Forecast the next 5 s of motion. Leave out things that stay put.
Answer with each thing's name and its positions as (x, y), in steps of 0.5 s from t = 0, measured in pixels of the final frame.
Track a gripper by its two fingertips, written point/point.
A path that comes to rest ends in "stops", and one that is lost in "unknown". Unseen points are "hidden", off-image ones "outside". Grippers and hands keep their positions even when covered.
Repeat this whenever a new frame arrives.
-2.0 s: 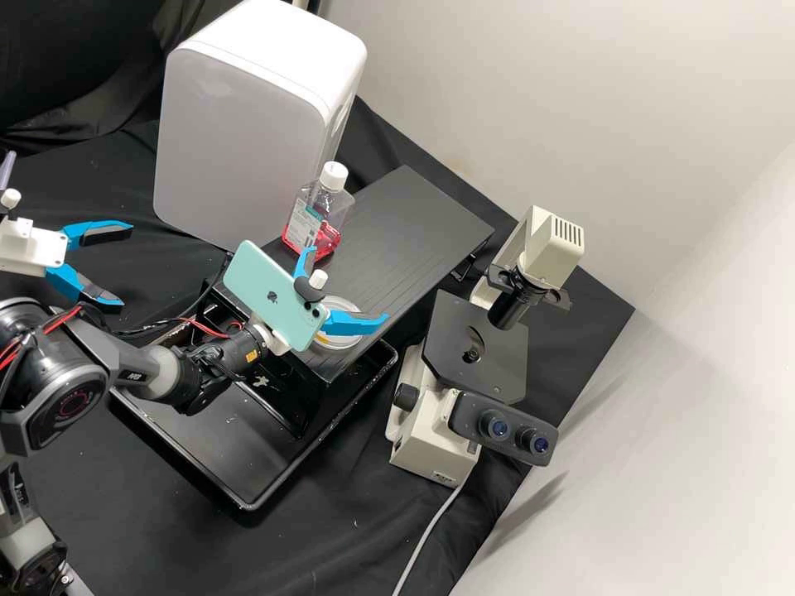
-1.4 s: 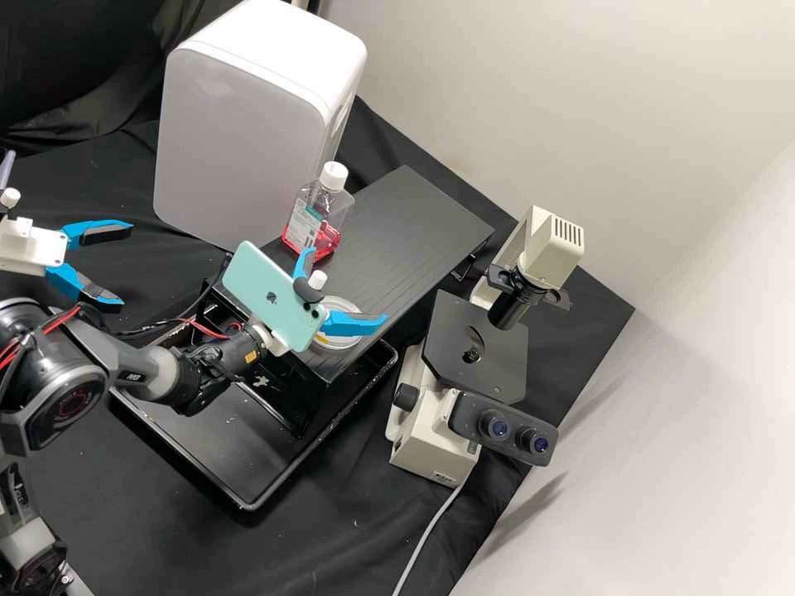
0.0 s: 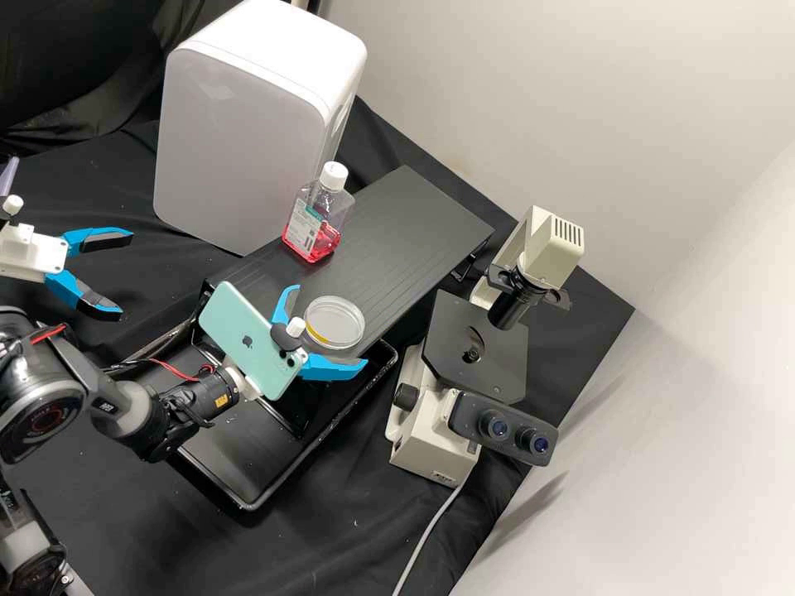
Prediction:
robot's right gripper: (362, 363)/(298, 291) (355, 367)/(292, 297) (371, 356)/(308, 285) (362, 332)/(319, 286) (361, 331)/(318, 285) (368, 346)/(303, 276) (368, 345)/(303, 276) (364, 352)/(300, 282) (357, 340)/(314, 294) stops

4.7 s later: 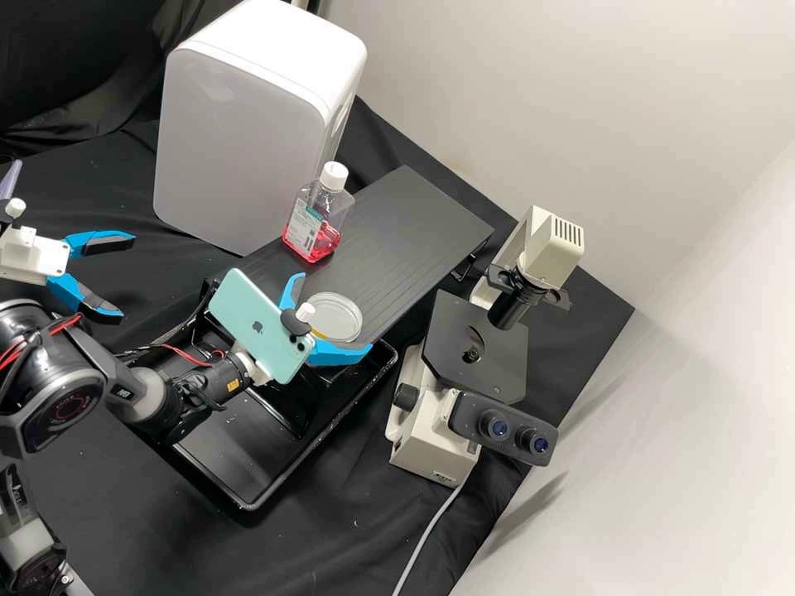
robot's left gripper: (110, 313)/(126, 239) (109, 316)/(126, 243) (109, 319)/(127, 245) (107, 322)/(127, 248) (107, 323)/(127, 248) stops
robot's right gripper: (366, 348)/(302, 278) (357, 339)/(315, 293) (357, 340)/(314, 294) (357, 340)/(314, 294) (356, 338)/(313, 292) (357, 330)/(312, 282) (348, 332)/(304, 287) (355, 349)/(289, 280) (358, 354)/(295, 283) (359, 352)/(295, 280) (351, 334)/(307, 287)

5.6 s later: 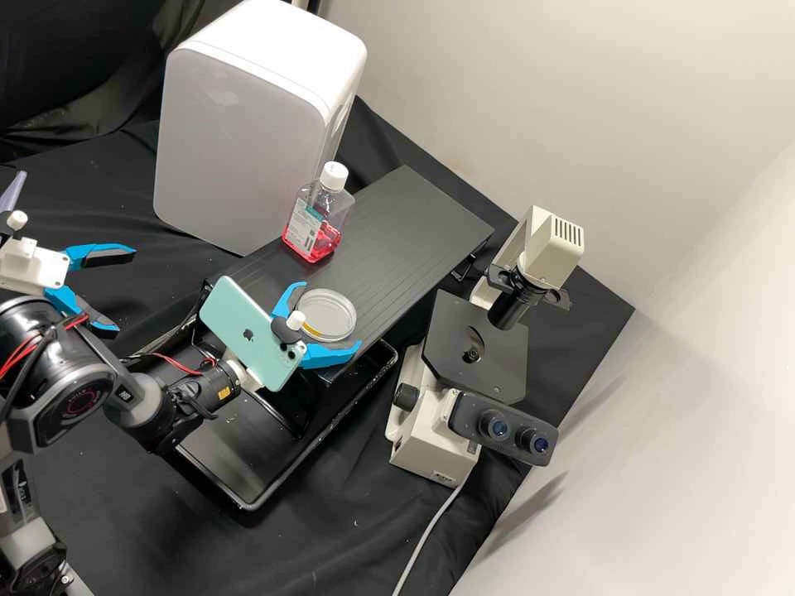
robot's right gripper: (358, 353)/(293, 283) (359, 354)/(296, 282) (351, 335)/(307, 287) (351, 334)/(307, 287) (351, 334)/(307, 287) (360, 351)/(295, 279) (359, 350)/(294, 279) (357, 348)/(291, 280) (351, 336)/(307, 291) stops

